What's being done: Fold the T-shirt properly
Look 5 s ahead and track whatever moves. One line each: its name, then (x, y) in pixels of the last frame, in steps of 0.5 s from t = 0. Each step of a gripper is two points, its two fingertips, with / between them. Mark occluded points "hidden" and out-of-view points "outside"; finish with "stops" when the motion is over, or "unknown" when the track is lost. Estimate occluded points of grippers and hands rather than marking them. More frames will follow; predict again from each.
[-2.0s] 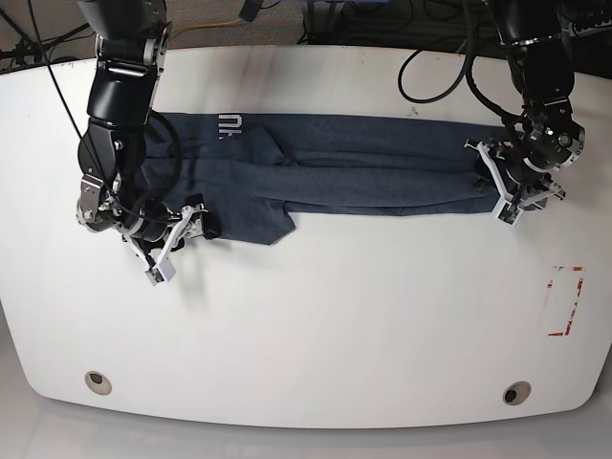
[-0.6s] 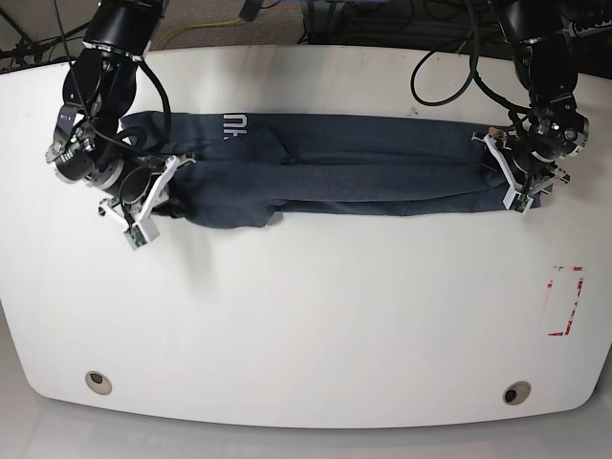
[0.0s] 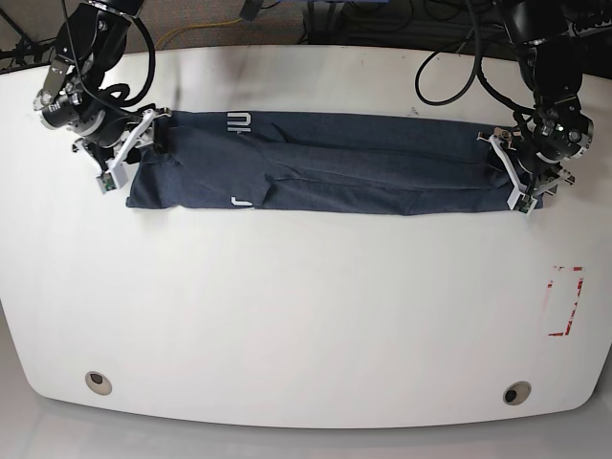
navy T-shirt with white lettering: (330, 163) (330, 164) (331, 166) (332, 167) (333, 167) (333, 167) (328, 169) (300, 176) (277, 174) (276, 174) (271, 175)
robot's left gripper: (518, 194)/(493, 183) (521, 205)/(495, 193) (521, 204)/(495, 193) (568, 221)/(530, 215) (566, 192)/(532, 191) (546, 189)/(514, 188) (531, 194)/(528, 194) (444, 211)/(440, 208) (367, 202)/(363, 199) (350, 210)/(336, 197) (317, 205)/(302, 186)
robot's right gripper: (169, 156)/(150, 162) (190, 163)/(164, 173) (227, 163)/(205, 172) (235, 161)/(214, 170) (236, 161)/(215, 171) (236, 161)/(215, 171) (230, 164)/(221, 168) (231, 168)/(222, 171) (231, 168)/(222, 172) (231, 168)/(222, 172) (226, 173)/(217, 176)

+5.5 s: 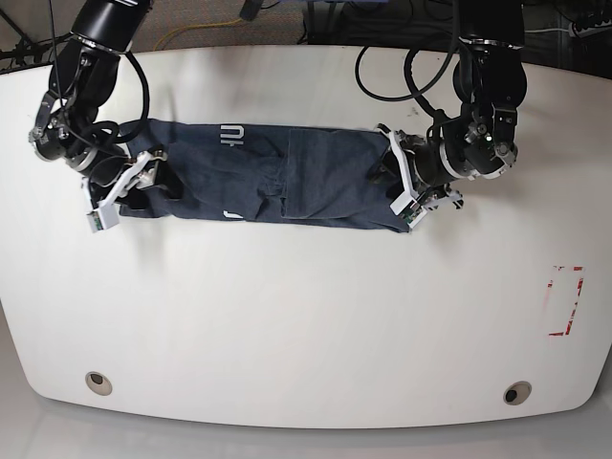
navy T-shirt with white lettering: (266, 175) (266, 175) (266, 175) (262, 181) (270, 192) (292, 198) (311, 199) (317, 198) (317, 195) stops
robot's left gripper: (387, 204)/(371, 190) (394, 195)/(378, 182) (393, 198)/(377, 185) (386, 195)/(370, 183) (366, 199)/(350, 188) (360, 199)/(344, 189) (360, 200)/(344, 189) (363, 201)/(346, 191) (412, 230)/(394, 224) (494, 238)/(476, 232) (481, 226)/(461, 217)
robot's right gripper: (182, 200)/(153, 208) (131, 187)/(106, 182) (176, 183)/(157, 179) (168, 194)/(164, 195) (202, 206)/(197, 208) (259, 221)/(255, 224) (316, 212)/(305, 222) (355, 212)/(345, 222) (375, 218)/(349, 245) (315, 206)/(304, 217) (345, 185)/(336, 194)

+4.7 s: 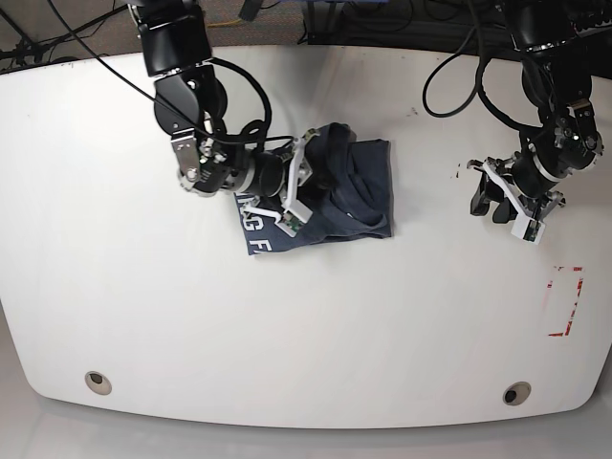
navy T-shirt with white lettering: (316, 193) (313, 195) (310, 196) (313, 207) (335, 215) (352, 220) (355, 222) (385, 229) (501, 219) (571, 201) (591, 190)
robot's left gripper: (496, 225)/(477, 219) (439, 231)/(420, 218) (353, 209)/(335, 196) (356, 208)/(340, 197) (384, 257)/(368, 247) (409, 291)/(392, 279) (367, 257)/(330, 237) (379, 235)/(344, 223) (539, 227)/(507, 217) outside/(596, 182) (605, 237)/(573, 224)
robot's right gripper: (328, 188)/(318, 198) (322, 222)/(312, 231) (273, 264)/(262, 272) (262, 235)/(252, 242) (276, 185)/(267, 195) (331, 180)/(322, 190) (264, 209)/(253, 219) (243, 210)/(233, 219) (248, 212)/(237, 222) (248, 209)/(237, 219) (223, 233)/(211, 242)

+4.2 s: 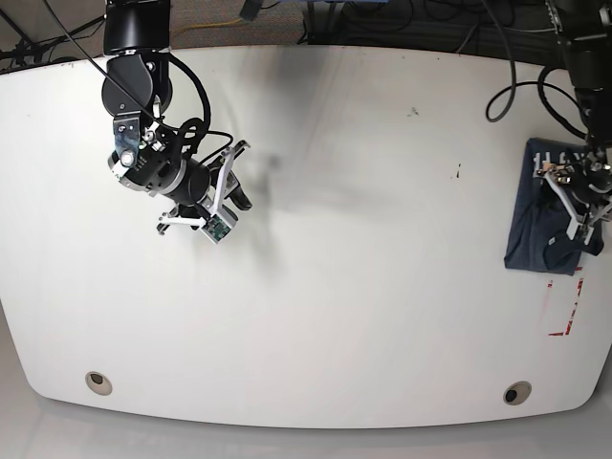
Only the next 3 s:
navy T-shirt with white lettering: (558, 208) (579, 196) (599, 185) (607, 181) stops
robot's left gripper: (580, 214)/(550, 203) outside/(604, 186) (549, 245)/(514, 233) (472, 216)/(433, 207) (459, 123)/(418, 110) (451, 22)/(411, 9) (444, 3)/outside
robot's right gripper: (248, 210)/(237, 220) (249, 211)/(238, 220) (213, 248)/(201, 256) (185, 223)/(172, 227) (172, 129)/(159, 132) (161, 29)/(149, 31) outside

